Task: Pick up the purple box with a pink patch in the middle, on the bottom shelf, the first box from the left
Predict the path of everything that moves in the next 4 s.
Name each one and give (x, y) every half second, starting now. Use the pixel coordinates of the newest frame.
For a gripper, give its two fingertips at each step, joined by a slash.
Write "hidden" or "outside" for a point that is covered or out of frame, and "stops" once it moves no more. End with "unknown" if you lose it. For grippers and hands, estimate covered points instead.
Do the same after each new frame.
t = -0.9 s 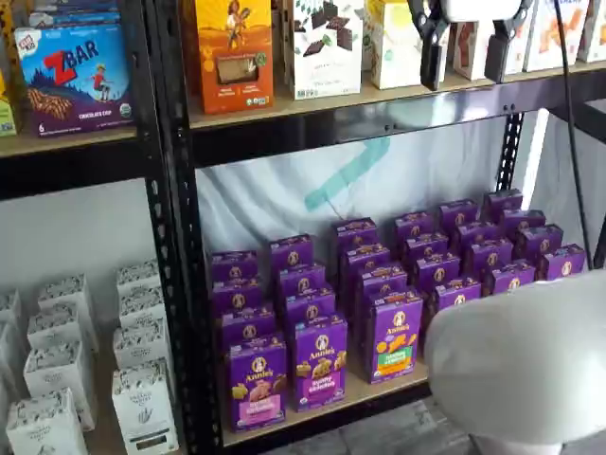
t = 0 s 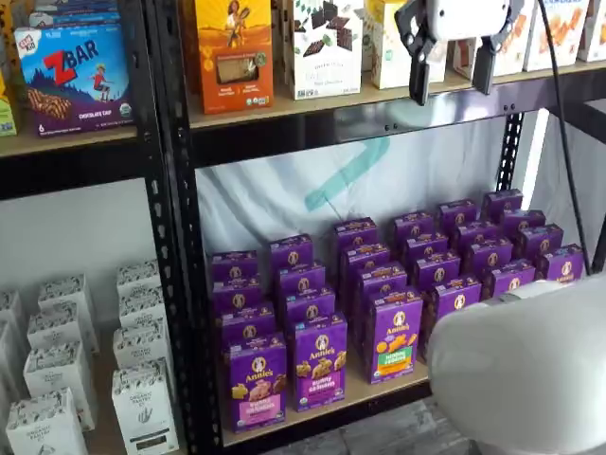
robot gripper: (420, 104)/(485, 94) (401, 144)/(463, 134) (379, 195)/(438, 186) (357, 244)/(415, 237) (340, 281)/(397, 272) (330, 323)/(382, 312) (329, 359)/(380, 346) (327, 377)/(376, 363) (319, 384)/(368, 371)

